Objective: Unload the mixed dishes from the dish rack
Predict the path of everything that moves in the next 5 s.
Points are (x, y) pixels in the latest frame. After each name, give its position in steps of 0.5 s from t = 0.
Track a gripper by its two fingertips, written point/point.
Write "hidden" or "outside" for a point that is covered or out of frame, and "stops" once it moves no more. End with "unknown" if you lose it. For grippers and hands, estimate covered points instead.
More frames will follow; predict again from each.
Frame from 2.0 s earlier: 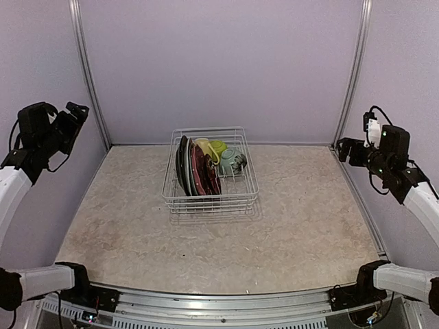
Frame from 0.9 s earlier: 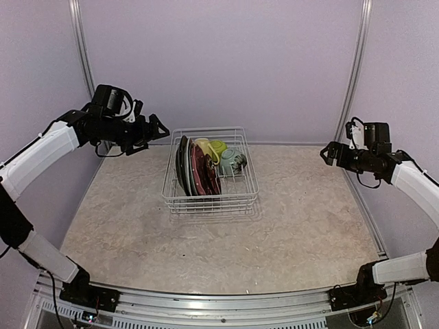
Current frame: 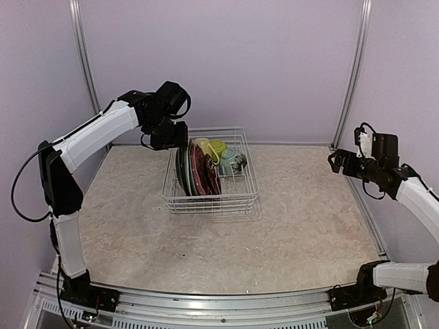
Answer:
black-rimmed cream plate: (182, 166) (182, 166) (182, 166) (181, 166) (181, 166) (182, 167) (181, 165) (170, 150) (161, 145) (123, 145) (108, 163)
robot's left gripper: (170, 147)/(187, 145) (174, 151)/(184, 151) (177, 150)/(182, 151) (177, 149)/(179, 149) (179, 147)/(180, 147) (180, 145)/(181, 145) (180, 143)/(181, 143) (164, 121)/(165, 121) (156, 115)/(157, 115) (102, 128)/(103, 128) (89, 160)/(89, 159)
robot's right gripper: (330, 158)/(352, 164) (331, 163)/(353, 168) (330, 169)/(352, 173) (330, 169)/(352, 173) (330, 169)/(352, 173) (329, 170)/(351, 174) (327, 170)/(349, 175) (319, 174)/(341, 177) (316, 175)/(338, 178) (311, 175)/(333, 178) (293, 175)/(316, 177)

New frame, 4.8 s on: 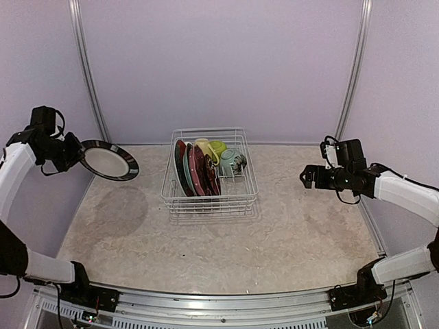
black-rimmed cream plate: (107, 160) (110, 167) (114, 173) (119, 177) (126, 180) (128, 184) stops
robot's left gripper: (84, 155)/(84, 154) (89, 166)/(89, 166) (94, 180)/(94, 180) (99, 183)/(99, 183) (108, 180)/(109, 177) (103, 195)/(108, 180) (94, 195)/(105, 174) (94, 167)/(112, 148) (130, 139)/(154, 128) (157, 152)/(184, 149) (166, 158)/(184, 158)
robot's right gripper: (301, 176)/(324, 178) (278, 170)/(301, 172) (274, 172)/(297, 174) (277, 174)/(300, 175) (278, 172)/(301, 173) (279, 171)/(302, 172) (280, 172)/(304, 173) (283, 171)/(307, 170) stops

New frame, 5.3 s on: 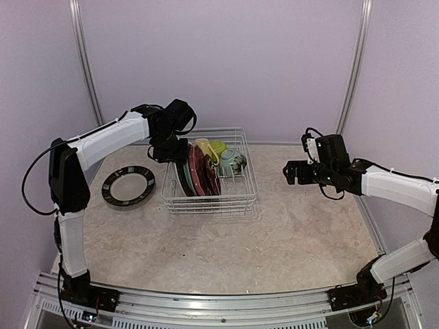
red and teal floral plate: (183, 168) (183, 168) (183, 168) (182, 165) (178, 158) (156, 150) (125, 154) (114, 162) (121, 166) (126, 177) (127, 179)
robot's left gripper: (171, 160)/(182, 160) (174, 157)/(178, 157) (175, 155)/(177, 155) (176, 148)/(177, 148) (173, 139)/(175, 139) (151, 124)/(152, 124) (97, 142)/(98, 142) (95, 168)/(95, 167) (103, 170)/(103, 170) (107, 181)/(108, 180) (110, 183)/(110, 182)

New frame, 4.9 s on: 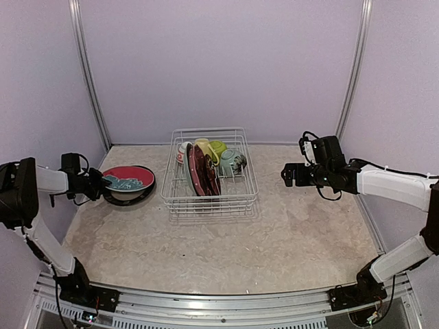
robot's left gripper: (110, 183)/(110, 182) (110, 188)/(112, 183) (106, 193)/(112, 181) (102, 194)/(114, 175) (97, 183)/(112, 164) (133, 145)/(157, 133) (166, 151)/(190, 147) (176, 154)/(191, 154) (179, 152)/(190, 153) (182, 162)/(192, 163) (184, 162)/(189, 162)

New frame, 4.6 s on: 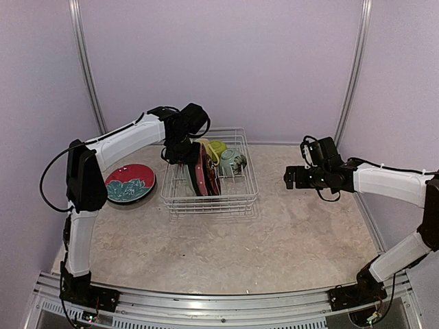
pale green flower plate: (190, 169) (189, 170) (188, 170) (187, 169) (187, 168) (185, 164) (183, 156) (160, 147) (129, 144) (119, 155) (121, 166)
robot's left gripper: (183, 162)/(192, 163) (184, 162)/(189, 162) (185, 161)/(189, 161) (185, 158)/(188, 158) (185, 153)/(188, 154) (182, 147)/(185, 148) (177, 137)/(181, 138) (151, 126)/(155, 127) (105, 142)/(107, 140) (101, 164)/(102, 161) (107, 172)/(108, 169)

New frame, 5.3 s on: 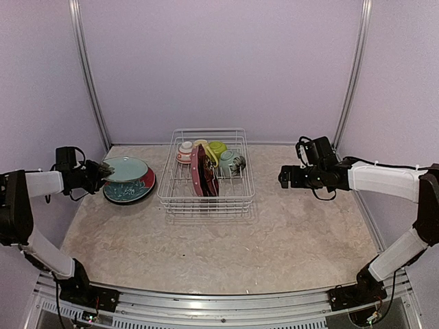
pale green flower plate: (123, 169) (127, 178) (128, 180) stops
robot's left gripper: (109, 175)/(110, 172) (114, 183)/(115, 181) (116, 185)/(117, 181) (112, 189)/(117, 177) (109, 193)/(118, 175) (108, 188)/(120, 168) (104, 188)/(118, 169) (123, 173)/(141, 155) (165, 147)/(189, 135) (181, 145)/(204, 141) (187, 152)/(204, 152)

